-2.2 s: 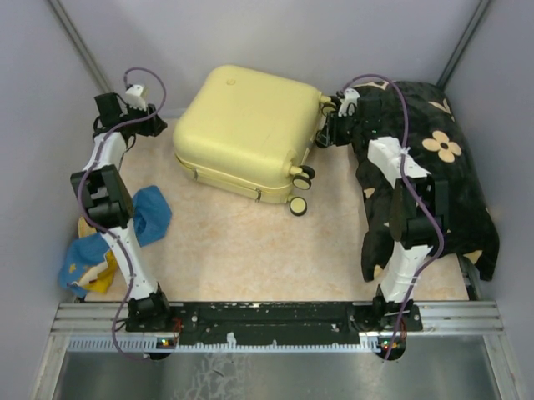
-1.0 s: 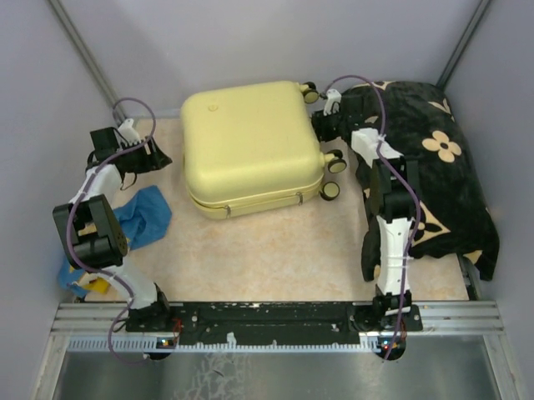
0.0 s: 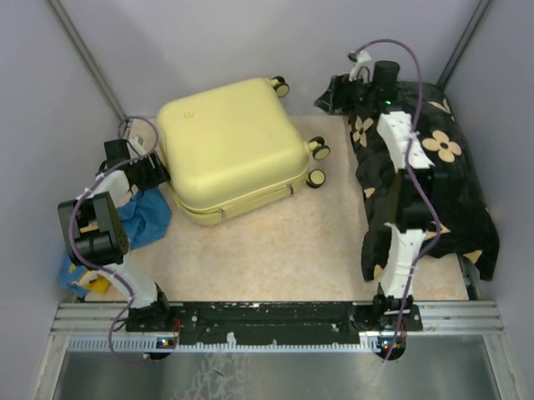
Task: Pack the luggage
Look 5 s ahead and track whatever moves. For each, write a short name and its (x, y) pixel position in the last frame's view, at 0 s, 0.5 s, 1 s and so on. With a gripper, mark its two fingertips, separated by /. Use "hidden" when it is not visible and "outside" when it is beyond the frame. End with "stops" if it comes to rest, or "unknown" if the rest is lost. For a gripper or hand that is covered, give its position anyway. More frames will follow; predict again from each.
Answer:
yellow hard-shell suitcase: (234, 150) (234, 150) (234, 150) (234, 150) (234, 150) (234, 150) (234, 146) (233, 139) (232, 131) (237, 131) (248, 136)
robot's left gripper: (159, 183)/(173, 177) (162, 185)/(175, 179) (166, 188)/(177, 182) (167, 190)/(178, 185) (171, 189)/(176, 186) (172, 189)/(173, 188) (171, 183)/(172, 182) (170, 174)/(173, 174) (170, 166)/(173, 165) (174, 158)/(177, 158) (183, 142)/(193, 146)
robot's right gripper: (313, 104)/(330, 99) (317, 184)/(332, 175) (292, 195)/(303, 187) (280, 195)/(288, 190) (289, 193)/(289, 193) (310, 185)/(310, 185) (315, 172)/(315, 172) (310, 158)/(310, 158) (301, 134)/(301, 134) (291, 125)/(291, 125) (308, 149)/(308, 149)

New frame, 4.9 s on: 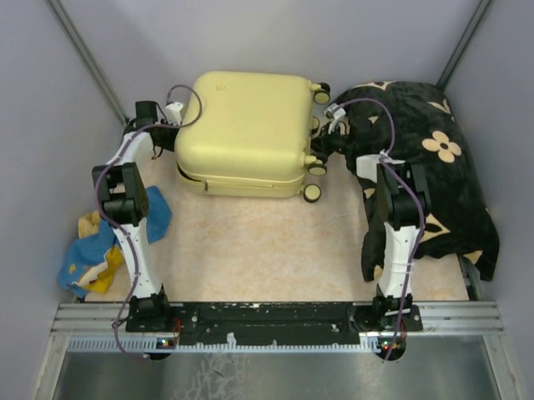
yellow hard-shell suitcase: (246, 134) (246, 138) (239, 142) (228, 145) (228, 145) (225, 146) (217, 147) (210, 142) (203, 138) stops
robot's left gripper: (187, 146)/(190, 147) (154, 129)/(175, 133) (148, 81)/(172, 95) (283, 128)/(285, 143) (294, 168)/(293, 177) (284, 180)/(283, 186) (258, 196)/(256, 200) (250, 199)/(248, 203) (246, 168)/(244, 187) (133, 101)/(156, 103) (118, 85)/(143, 85)
robot's right gripper: (305, 144)/(305, 144) (306, 153)/(306, 153) (293, 159)/(293, 159) (282, 168)/(282, 168) (287, 165)/(287, 165) (296, 155)/(296, 155) (303, 152)/(303, 152) (297, 135)/(297, 135) (283, 130)/(283, 130) (279, 137)/(279, 137) (277, 144)/(277, 144)

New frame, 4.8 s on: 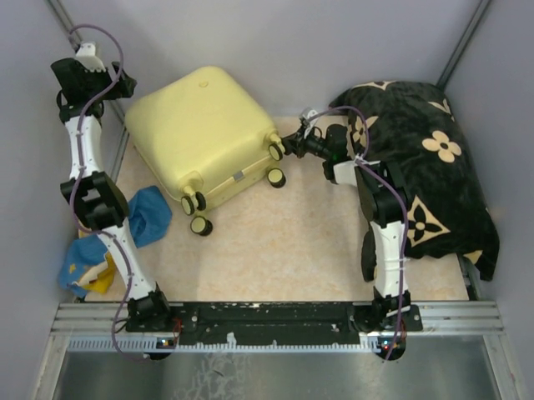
yellow hard-shell suitcase: (202, 140) (205, 145) (209, 151) (206, 154) (205, 156) (205, 156) (206, 155) (219, 148) stops
robot's left gripper: (112, 81)/(136, 81) (125, 67)/(152, 70) (155, 58)/(173, 71) (233, 82)/(238, 98) (231, 83)/(241, 106) (135, 109)/(158, 112) (135, 120)/(152, 118) (188, 91)/(200, 99) (189, 99)/(208, 111) (145, 155)/(172, 163) (151, 185)/(166, 189)
robot's right gripper: (278, 141)/(278, 141) (275, 148)/(275, 148) (275, 157)/(275, 157) (282, 161)/(282, 161) (271, 143)/(271, 143) (270, 146)/(270, 146) (270, 149)/(270, 149) (281, 164)/(281, 164) stops

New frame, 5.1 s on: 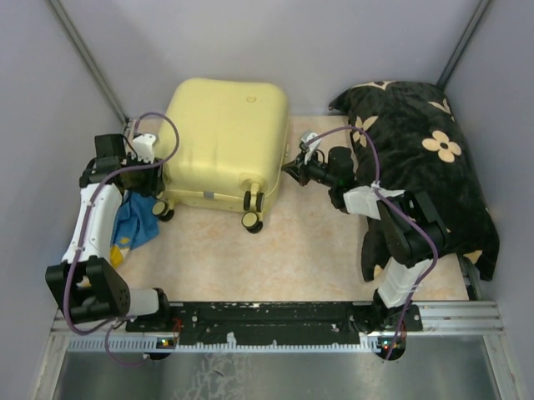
yellow hard-shell suitcase: (219, 147) (222, 144) (226, 138) (230, 140) (231, 140) (231, 140) (232, 143) (235, 149) stops
robot's left gripper: (151, 184)/(165, 187) (146, 177)/(160, 182) (148, 146)/(160, 152) (147, 142)/(171, 154) (195, 171)/(211, 187) (228, 196)/(243, 212) (226, 197)/(237, 206) (202, 201)/(210, 216) (184, 197)/(189, 212) (180, 189)/(186, 208) (148, 152)/(170, 162)
robot's right gripper: (283, 166)/(283, 166) (293, 135)/(293, 135) (299, 138)/(299, 138) (304, 142)/(304, 142) (304, 143)/(304, 143) (304, 143)/(304, 143) (306, 146)/(306, 146) (317, 156)/(317, 156) (325, 151)/(325, 151) (314, 135)/(314, 135) (310, 140)/(310, 140)

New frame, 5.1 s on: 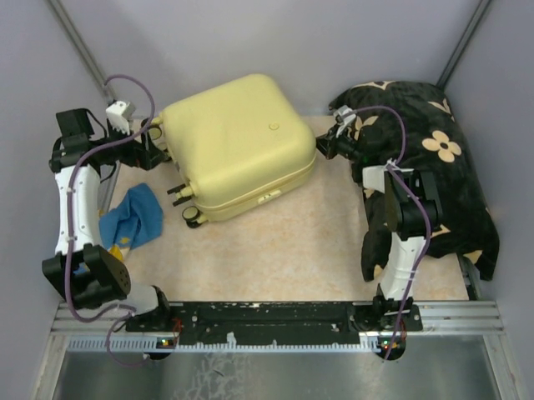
yellow hard-shell suitcase: (236, 148) (233, 156) (231, 157) (231, 157) (231, 157) (231, 158) (228, 164) (222, 180) (221, 194) (224, 198) (224, 198)
robot's left gripper: (148, 147)/(169, 155) (169, 134)/(182, 135) (177, 120)/(189, 126) (178, 111)/(192, 119) (213, 78)/(233, 94) (235, 51)/(253, 70) (248, 55)/(262, 76) (265, 85)/(271, 108) (269, 96)/(271, 118) (263, 97)/(265, 119) (205, 101)/(224, 118)
robot's right gripper: (309, 141)/(309, 141) (304, 164)/(304, 164) (302, 159)/(302, 159) (300, 145)/(300, 145) (299, 148)/(299, 148) (299, 149)/(299, 149) (298, 154)/(298, 154) (299, 179)/(299, 179) (305, 161)/(305, 161) (297, 149)/(297, 149) (300, 150)/(300, 150)

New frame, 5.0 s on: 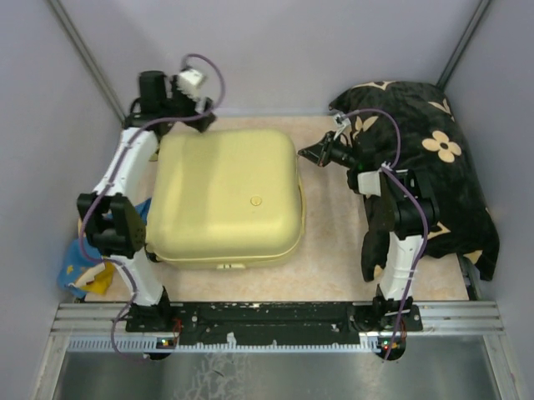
yellow hard-shell suitcase: (224, 198) (224, 196) (224, 193) (222, 172) (223, 164) (223, 164) (223, 164) (222, 164) (219, 162) stops
robot's left gripper: (196, 103)/(216, 117) (135, 154)/(157, 146) (167, 148)/(180, 135) (200, 102)/(215, 101) (189, 71)/(212, 85) (251, 115)/(265, 142) (302, 190)/(311, 214) (290, 201)/(307, 221) (282, 219)/(296, 235) (278, 202)/(296, 222) (271, 208)/(286, 225)
robot's right gripper: (300, 150)/(300, 150) (301, 151)/(301, 151) (301, 151)/(301, 151) (308, 158)/(308, 158) (306, 165)/(306, 165) (305, 165)/(305, 165) (305, 161)/(305, 161) stops

